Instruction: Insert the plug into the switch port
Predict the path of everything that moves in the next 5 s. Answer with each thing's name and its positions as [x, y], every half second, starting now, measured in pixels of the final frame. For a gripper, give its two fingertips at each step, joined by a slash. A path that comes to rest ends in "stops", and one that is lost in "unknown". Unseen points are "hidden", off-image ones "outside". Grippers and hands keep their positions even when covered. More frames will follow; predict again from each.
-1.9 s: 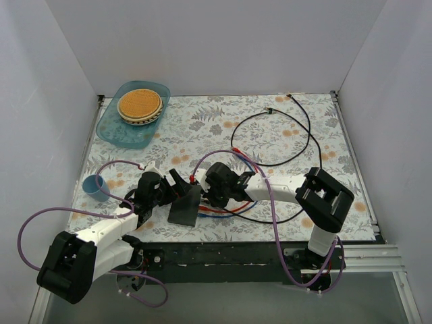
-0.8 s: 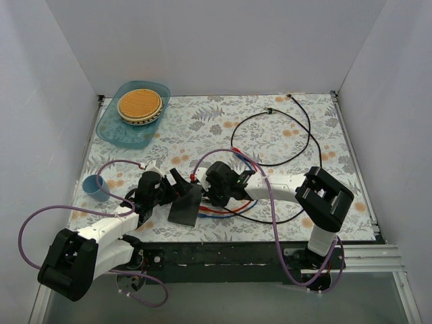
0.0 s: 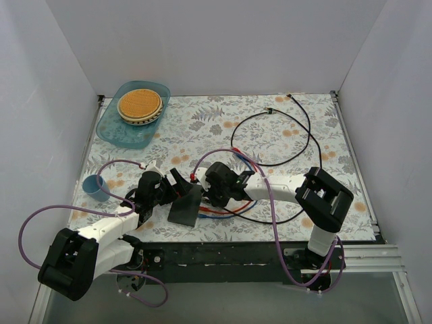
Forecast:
red network cable: [239, 187] [236, 196] stops
blue network cable: [240, 192] [237, 201] stops
robot's right gripper: [213, 204]/[213, 204] [211, 207]/[211, 207] [213, 209]/[213, 209] [212, 213]/[212, 213] [211, 213]/[211, 213] [211, 212]/[211, 212] [210, 211]/[210, 211] [209, 212]/[209, 212] [208, 211]/[208, 211] stops

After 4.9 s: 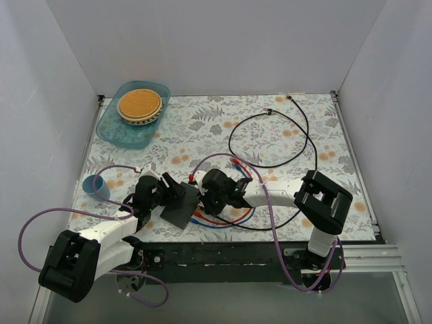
black network switch: [180, 205] [180, 205] [179, 204] [178, 203] [178, 202] [180, 201] [185, 202] [184, 204] [185, 207] [189, 209] [189, 209]
red network cable: [235, 196] [235, 196] [235, 195] [234, 193] [235, 192] [235, 191] [237, 191] [236, 190] [233, 186] stops
blue network cable: [236, 202] [236, 201] [235, 201] [235, 199] [235, 197] [236, 196] [238, 197] [238, 195] [236, 191] stops
robot's left gripper: [176, 193]/[185, 188] [175, 193]/[183, 188] [174, 192]/[181, 188] [172, 192]/[179, 188] [174, 190]/[181, 186] [176, 190]/[183, 186] [181, 190]/[189, 187] [180, 192]/[191, 188] [170, 200]/[189, 190] [174, 200]/[194, 190] [177, 196]/[198, 187]
robot's right gripper: [206, 211]/[206, 211] [205, 210]/[205, 210] [204, 209]/[204, 209] [202, 207]/[202, 207] [204, 205]/[204, 205] [205, 205]/[205, 205] [209, 206]/[209, 206] [209, 206]/[209, 206] [202, 198]/[209, 187] [214, 156]/[229, 145] [271, 104]/[289, 103]

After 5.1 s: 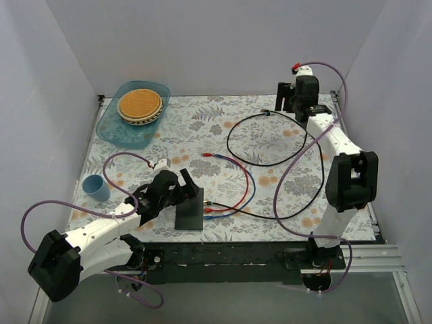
black network cable: [281, 173] [281, 173] [281, 173] [281, 173] [281, 177] [279, 199] stops
black network cable: [268, 135] [268, 135] [267, 134] [264, 134] [261, 146] [259, 210] [253, 213] [251, 213] [249, 214] stops
robot's left gripper: [178, 196]/[198, 188] [179, 198]/[199, 192] [180, 199]/[200, 192] [181, 198]/[200, 191] [180, 188]/[197, 181] [172, 181]/[186, 174] [179, 177]/[193, 171] [186, 165]/[196, 161] [191, 159]/[192, 158] stops
robot's right gripper: [278, 103]/[296, 103] [302, 116]/[317, 120] [309, 125]/[309, 125] [314, 81]/[314, 81] [243, 113]/[243, 113] [243, 177]/[243, 177] [242, 178]/[242, 178] [241, 179]/[241, 179] [235, 181]/[242, 172] [198, 180]/[205, 168] [195, 169]/[195, 169]

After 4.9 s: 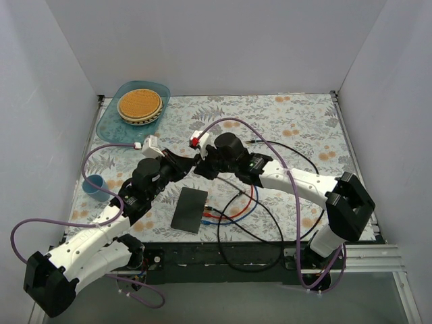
black network cable: [245, 218] [257, 191] [276, 162] [271, 181] [263, 201] [261, 208] stops
robot's left gripper: [192, 160]/[194, 160] [179, 162]/[195, 154] [173, 164]/[190, 155] [171, 168]/[190, 160] [178, 165]/[196, 166] [200, 161]/[211, 168] [206, 163]/[214, 168] [211, 160]/[212, 160] [203, 160]/[204, 159] stops
robot's right gripper: [195, 170]/[196, 168] [224, 119]/[224, 119] [320, 47]/[320, 47] [264, 70]/[264, 70] [225, 162]/[225, 162] [217, 176]/[217, 176] [216, 179]/[216, 179] [219, 183]/[223, 168] [219, 171]/[230, 153] [213, 170]/[221, 156] [210, 166]/[213, 159]

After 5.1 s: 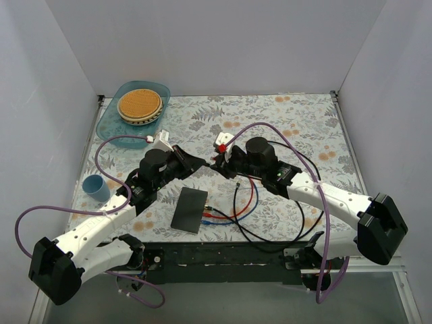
black network cable: [263, 208] [263, 208] [264, 208] [265, 207] [268, 211] [271, 217] [272, 220] stops
robot's left gripper: [203, 161]/[204, 160] [204, 162]/[205, 161] [205, 161]/[206, 160] [195, 161]/[212, 152] [173, 170]/[192, 161] [172, 200]/[190, 190] [177, 202]/[193, 193] [177, 202]/[192, 193] [177, 200]/[193, 191] stops
robot's right gripper: [210, 166]/[213, 160] [209, 167]/[211, 162] [211, 167]/[211, 167] [214, 166]/[214, 166] [223, 185]/[223, 185] [219, 204]/[219, 204] stops

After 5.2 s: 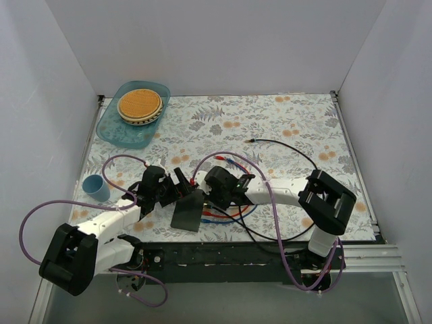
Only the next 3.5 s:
black network switch: [188, 209] [187, 209] [187, 208] [186, 208] [184, 207] [186, 200] [189, 194] [189, 194]
red network cable: [235, 190] [234, 190] [234, 190] [234, 190] [234, 189] [237, 180] stops
blue network cable: [238, 194] [238, 194] [237, 194] [237, 194] [237, 194] [240, 185] [242, 182] [242, 182]
black network cable: [277, 197] [276, 197] [276, 197] [275, 196] [274, 196] [275, 186] [274, 177] [274, 176]
black network cable: [269, 220] [269, 220] [268, 220] [267, 220] [266, 219] [266, 216] [266, 212] [266, 212]
robot's left gripper: [178, 197]/[195, 188] [179, 195]/[196, 187] [180, 194]/[194, 188] [180, 193]/[193, 188] [179, 194]/[190, 189] [176, 189]/[194, 181] [172, 169]/[192, 160] [161, 160]/[182, 152]
robot's right gripper: [217, 204]/[217, 204] [216, 205]/[216, 205] [215, 205]/[215, 205] [214, 204]/[214, 204] [212, 202]/[212, 202] [212, 190]/[212, 190] [211, 180]/[223, 168] [228, 178]/[247, 164]

